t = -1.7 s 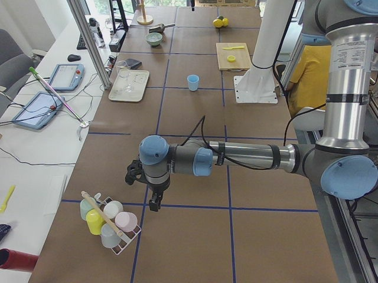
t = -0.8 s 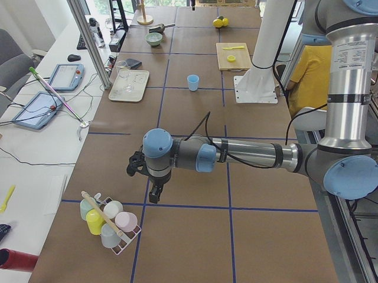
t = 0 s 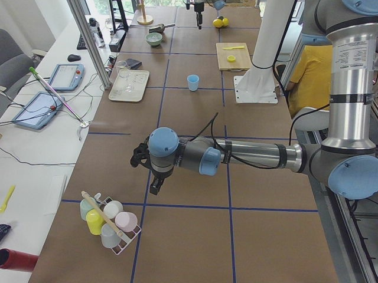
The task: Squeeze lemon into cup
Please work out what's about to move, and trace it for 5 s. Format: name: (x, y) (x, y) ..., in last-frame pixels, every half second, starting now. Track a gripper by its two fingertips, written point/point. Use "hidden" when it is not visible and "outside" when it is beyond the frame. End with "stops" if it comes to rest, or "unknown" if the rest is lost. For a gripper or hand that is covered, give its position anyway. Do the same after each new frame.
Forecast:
robot's right gripper: (200, 30)/(199, 27) (217, 50)/(216, 46) (226, 58)/(226, 53) (226, 59)/(226, 54) (228, 61)/(228, 55) (229, 62)/(229, 56) (229, 62)/(229, 57) (229, 62)/(229, 58) (228, 61)/(228, 57) (228, 59)/(228, 56) (224, 57)/(225, 55)

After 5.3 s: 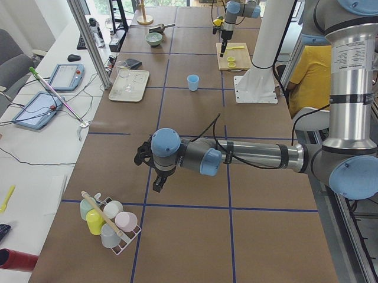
yellow lemon slice: (226, 55) (212, 62) (199, 69) (195, 72) hidden hidden hidden hidden hidden hidden hidden
metal muddler with black tip: hidden hidden hidden hidden hidden hidden hidden (185, 159) (185, 159) (184, 151) (182, 138)
robot's left gripper: (160, 187)/(170, 168) (161, 188)/(171, 169) (162, 188)/(171, 169) (163, 189)/(172, 171) (163, 189)/(172, 170) (164, 176)/(174, 159) (173, 166)/(176, 150) (171, 165)/(173, 151) (172, 166)/(174, 152) (173, 166)/(175, 156) (174, 160)/(175, 156)
robot's right gripper: (221, 58)/(221, 56) (207, 65)/(208, 63) (194, 73)/(197, 70) (189, 75)/(192, 72) (189, 78)/(192, 74) (189, 71)/(193, 67) (190, 50)/(194, 45) (191, 42)/(194, 37) stops

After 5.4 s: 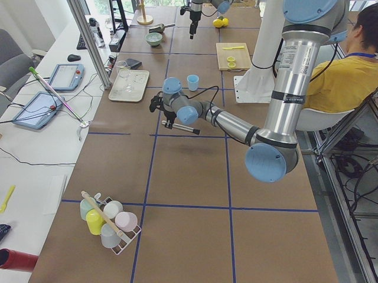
metal muddler with black tip: (181, 127) (186, 90) (190, 65) (189, 64) (189, 65) (188, 66) (188, 69) (186, 71) (181, 67) (176, 63) (172, 67)
robot's left gripper: (170, 130)/(172, 126) (178, 87)/(181, 83) (180, 58)/(183, 55) (182, 58)/(185, 56) (183, 57)/(185, 54) (182, 60)/(185, 57) (181, 65)/(184, 63) (181, 68)/(184, 66) (182, 55)/(185, 53) (174, 44)/(177, 42) (163, 58)/(166, 57)

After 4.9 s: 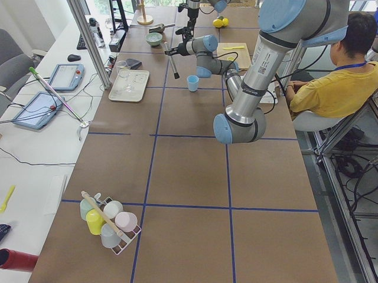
metal muddler with black tip: (172, 60) (171, 90) (170, 119) (176, 132) (183, 146) (186, 154) (186, 156) stops
robot's left gripper: (166, 53)/(169, 52) (157, 82)/(160, 81) (160, 116)/(163, 114) (167, 144)/(169, 141) (174, 155)/(175, 151) (175, 159)/(176, 155) (176, 161)/(176, 157) (176, 162)/(176, 158) (175, 164)/(176, 156) (165, 162)/(169, 149) (148, 172)/(155, 155)
robot's right gripper: (189, 37)/(192, 32) (188, 36)/(192, 31) (191, 35)/(195, 30) (192, 35)/(195, 30) (192, 35)/(195, 29) (192, 35)/(195, 29) (192, 34)/(195, 29) (192, 34)/(195, 29) (191, 34)/(194, 29) (190, 31)/(193, 26) (188, 21)/(189, 17)

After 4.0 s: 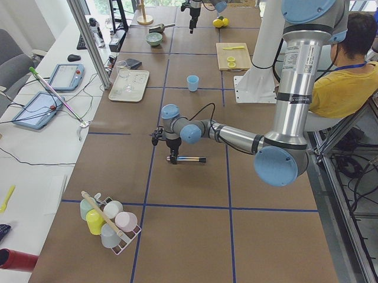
robot's left gripper: (175, 164)/(176, 155) (164, 163)/(167, 149) (147, 174)/(154, 157) (148, 191)/(154, 171) (155, 201)/(161, 180) (159, 205)/(167, 185) (160, 207)/(168, 187) (166, 212)/(172, 191) (170, 212)/(174, 191) (170, 210)/(174, 189) (169, 209)/(174, 187)
robot's right gripper: (191, 34)/(194, 29) (190, 31)/(193, 25) (188, 20)/(189, 16) (189, 13)/(189, 8) stops

